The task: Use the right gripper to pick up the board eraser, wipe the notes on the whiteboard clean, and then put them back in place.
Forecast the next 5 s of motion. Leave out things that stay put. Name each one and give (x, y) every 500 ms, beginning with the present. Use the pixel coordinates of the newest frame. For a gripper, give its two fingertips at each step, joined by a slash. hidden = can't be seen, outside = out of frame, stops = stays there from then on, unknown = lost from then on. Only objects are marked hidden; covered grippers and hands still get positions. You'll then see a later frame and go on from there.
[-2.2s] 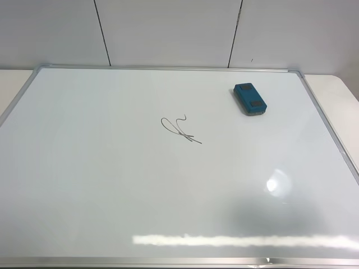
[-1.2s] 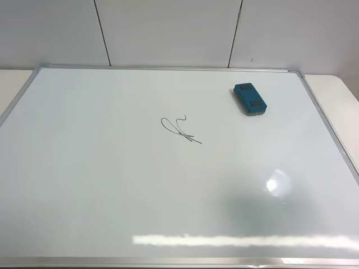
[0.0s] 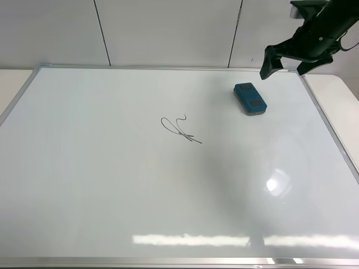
blue board eraser: (250, 99) (250, 99) (250, 99) (250, 99) (250, 99) (249, 99) (248, 98) (246, 88) (227, 85) (193, 101) (174, 122)
black robot gripper: (263, 79)/(300, 75) (242, 91)/(278, 88) (234, 90)/(269, 87) (230, 95)/(263, 93) (229, 99)/(262, 97) (234, 99)/(261, 97) (239, 98)/(258, 97) (237, 89)/(256, 87) (217, 86)/(237, 83) (183, 103)/(203, 97) (163, 125)/(183, 117)

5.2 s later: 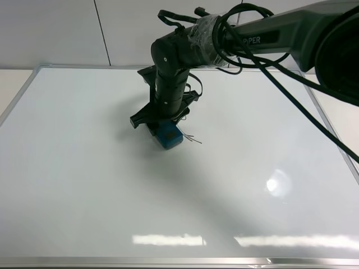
blue board eraser: (164, 132) (182, 125) (199, 117) (203, 119) (188, 131) (174, 143) (197, 134) (225, 122) (254, 117) (277, 119) (277, 126)
black robot gripper: (154, 135)/(173, 126) (172, 128)/(190, 119) (191, 120)/(208, 113) (194, 122)/(211, 114) (180, 135)/(197, 124) (165, 149)/(183, 135) (188, 139)/(207, 128) (215, 126)/(236, 118) (244, 119)/(266, 115) (267, 121)/(289, 119) (267, 128)/(289, 126)

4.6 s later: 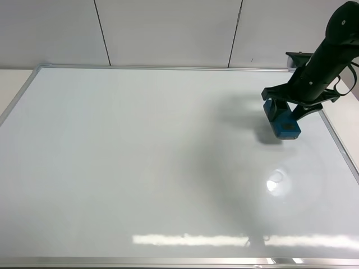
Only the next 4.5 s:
blue board eraser: (282, 119) (276, 128) (276, 128) (273, 130) stops
black robot gripper: (271, 121)/(293, 119) (266, 129)/(287, 128) (265, 129)/(287, 128) (256, 127)/(294, 130) outside outside outside outside outside outside

